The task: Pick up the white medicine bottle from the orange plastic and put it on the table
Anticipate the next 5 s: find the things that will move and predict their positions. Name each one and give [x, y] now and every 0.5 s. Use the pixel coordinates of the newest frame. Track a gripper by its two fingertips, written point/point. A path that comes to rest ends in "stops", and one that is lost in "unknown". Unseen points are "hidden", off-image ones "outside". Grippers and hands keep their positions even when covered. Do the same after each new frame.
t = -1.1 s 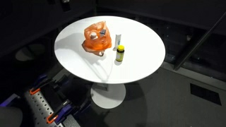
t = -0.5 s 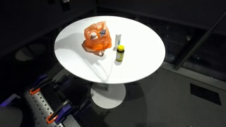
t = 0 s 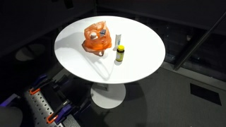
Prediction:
white medicine bottle: [94, 39] [94, 39] [94, 39] [94, 39] [94, 39] [94, 39] [94, 39] [94, 39] [94, 39] [95, 39] [97, 31]
gripper: [71, 9]/[58, 3] [85, 1]/outside [98, 13]/[86, 7] [101, 19]/[89, 13] [101, 20]/[90, 14] [104, 24]/[94, 18] [103, 32]/[93, 27] [102, 36]/[93, 32] [98, 39]/[90, 34] [97, 37]/[93, 35] [100, 32]/[96, 30]

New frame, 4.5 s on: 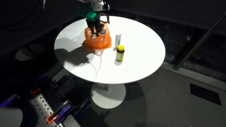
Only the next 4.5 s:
white medicine bottle: [95, 39] [97, 31] [100, 23] [93, 21] [85, 23] [77, 29] [82, 36] [85, 39] stops
gripper: [97, 37]/[93, 35] [100, 32]/[96, 30] [103, 21]/[99, 19] [98, 17]/[93, 15] [84, 18]/[79, 17] [80, 25]/[74, 24] [85, 35]/[80, 34] [88, 34]/[83, 33] [94, 29]/[83, 27] [101, 20]/[89, 17]

